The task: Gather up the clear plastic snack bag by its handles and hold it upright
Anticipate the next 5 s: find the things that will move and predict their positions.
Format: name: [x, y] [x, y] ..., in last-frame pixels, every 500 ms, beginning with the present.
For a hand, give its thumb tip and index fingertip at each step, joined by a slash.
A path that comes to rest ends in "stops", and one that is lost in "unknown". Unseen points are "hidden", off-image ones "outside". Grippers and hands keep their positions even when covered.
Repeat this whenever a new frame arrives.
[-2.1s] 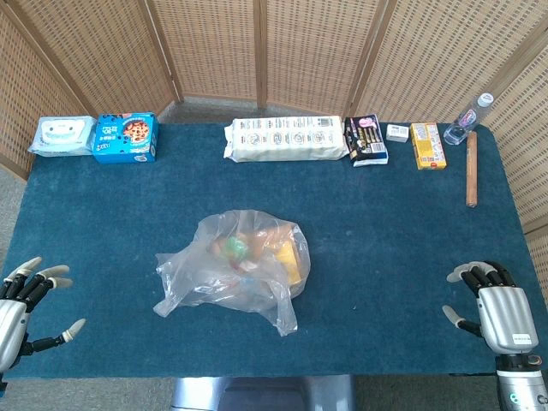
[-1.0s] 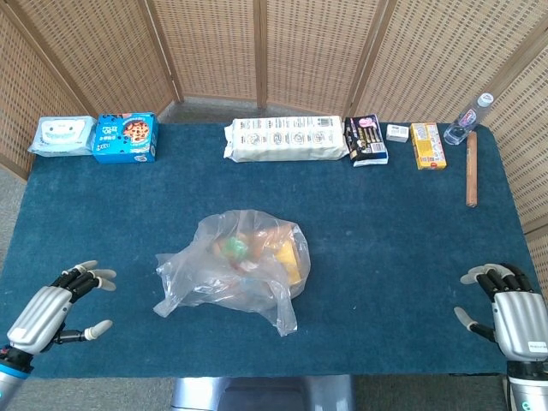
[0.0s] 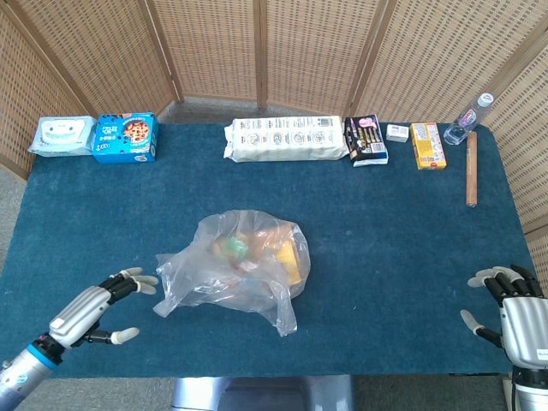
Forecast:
clear plastic snack bag: [239, 265] [240, 265] [241, 265] [242, 265] [243, 265] [246, 265] [249, 265] [251, 264] [251, 263] [246, 259] [251, 262]
left robot hand: [139, 331]/[155, 292] [167, 335]/[186, 296] [177, 335]/[202, 294] [180, 331]/[207, 288] [181, 337]/[204, 294] [192, 337]/[221, 291] [200, 323]/[237, 288] [196, 283]/[249, 281] [150, 233]/[233, 249] [127, 215]/[212, 232] [159, 218]/[231, 241]

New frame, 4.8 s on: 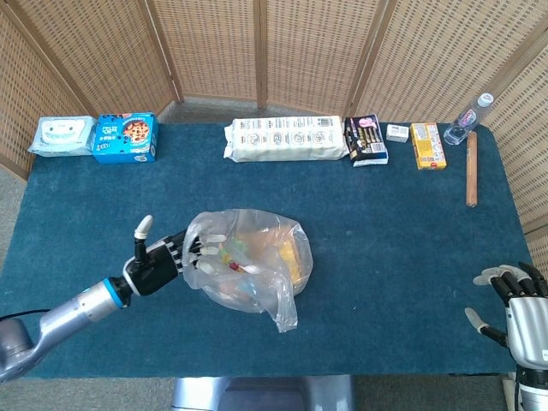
clear plastic snack bag: [250, 261] [254, 263] [252, 264] [252, 264] [246, 258] [240, 255] [240, 256] [240, 255] [243, 255] stops
left robot hand: [151, 217]/[225, 238] [172, 219]/[241, 247] [174, 228]/[236, 254] [180, 232]/[234, 271] [145, 205]/[188, 245] [120, 189]/[149, 223] [120, 194]/[143, 223] [142, 195]/[173, 220] [154, 191]/[194, 211] [157, 182]/[201, 203] [170, 170]/[214, 190]
right robot hand: [466, 308]/[474, 282] [467, 309]/[475, 282] [463, 308]/[471, 280] [462, 307]/[469, 279] [460, 306]/[467, 278] [458, 304]/[466, 277] [459, 304]/[466, 277] [461, 303]/[468, 277] [460, 302]/[467, 276] [443, 295]/[448, 268] [402, 287]/[402, 259]

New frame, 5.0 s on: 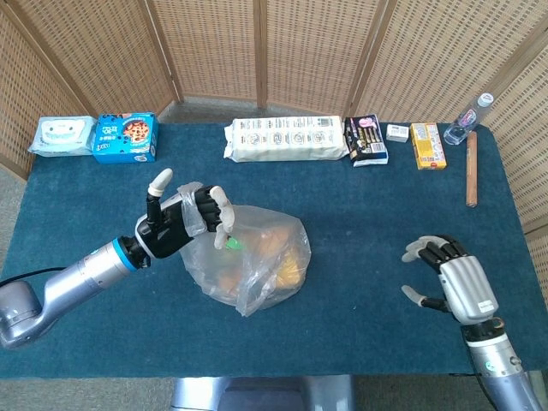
clear plastic snack bag: [246, 253] [245, 250] [247, 249] [248, 248] [248, 247] [248, 247] [249, 247] [249, 248] [252, 248] [258, 247] [256, 248]
left robot hand: [170, 170]/[214, 190] [177, 157]/[219, 176] [191, 151]/[232, 170] [199, 148]/[238, 168] [207, 146]/[245, 166] [217, 147]/[253, 167] [222, 147]/[258, 167] [216, 144]/[253, 165] [205, 144]/[242, 164] [205, 145]/[244, 165] [215, 145]/[253, 166]
right robot hand: [402, 287]/[402, 259] [370, 293]/[366, 265] [338, 291]/[332, 265] [315, 287]/[307, 263] [296, 282]/[283, 262] [282, 277]/[266, 262] [271, 277]/[257, 261] [278, 276]/[263, 262] [307, 272]/[297, 260] [337, 271]/[318, 244] [326, 277]/[303, 233]

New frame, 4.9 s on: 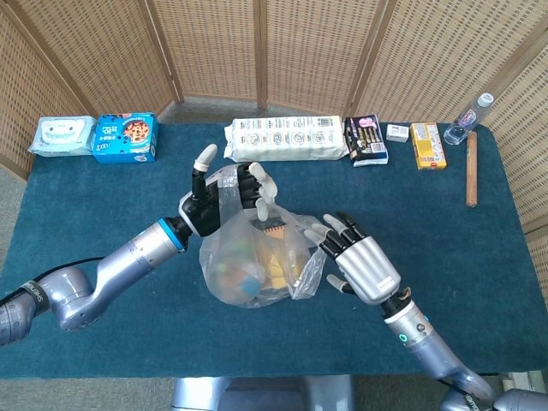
left robot hand: [215, 146]/[253, 166] [217, 143]/[255, 163] [217, 141]/[255, 162] [217, 140]/[255, 161] [218, 140]/[255, 161] [219, 141]/[256, 163] [220, 141]/[257, 163] [218, 141]/[255, 162] [218, 144]/[255, 165] [208, 152]/[249, 174] [205, 159]/[248, 182]
right robot hand: [328, 277]/[305, 232] [319, 278]/[295, 236] [314, 276]/[291, 234] [301, 276]/[277, 234] [287, 273]/[263, 230] [282, 266]/[260, 222] [278, 266]/[265, 239] [278, 261]/[277, 246] [286, 251]/[296, 247] [301, 234]/[316, 235] [307, 221]/[321, 222]

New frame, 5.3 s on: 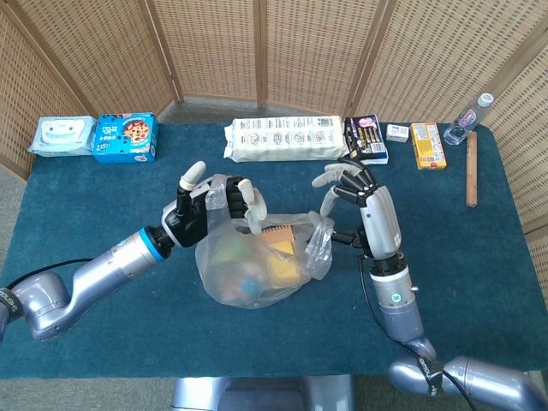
clear plastic snack bag: [258, 252] [258, 249] [261, 246] [265, 245] [267, 246] [269, 245] [271, 246] [270, 248] stops
left robot hand: [203, 163]/[247, 187] [206, 168]/[247, 192] [208, 171]/[249, 194] [210, 174]/[257, 197] [218, 182]/[273, 205] [224, 185]/[280, 203] [231, 188]/[287, 206] [247, 192]/[300, 210] [258, 195]/[310, 209] [262, 197]/[313, 206] [270, 201]/[319, 208]
right robot hand: [311, 213]/[324, 214] [313, 199]/[327, 201] [318, 185]/[333, 188] [323, 180]/[339, 182] [325, 180]/[340, 182] [327, 178]/[341, 180] [322, 178]/[337, 180] [311, 179]/[326, 180] [306, 181]/[320, 182] stops

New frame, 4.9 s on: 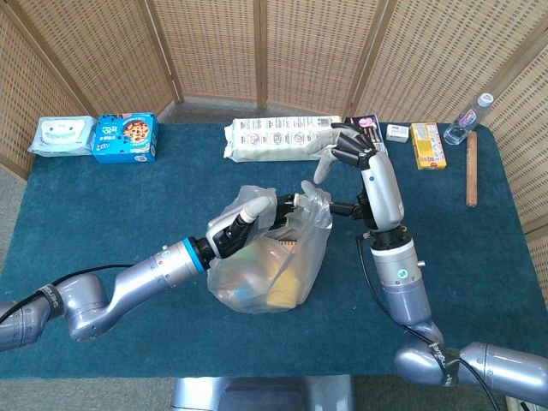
left robot hand: [268, 199]/[317, 207] [278, 205]/[325, 212] [276, 208]/[327, 217] [272, 212]/[325, 219] [275, 210]/[327, 218] [283, 211]/[335, 222] [281, 212]/[333, 221] [275, 211]/[329, 218] [273, 212]/[327, 218] [277, 211]/[331, 219] [284, 211]/[338, 223]

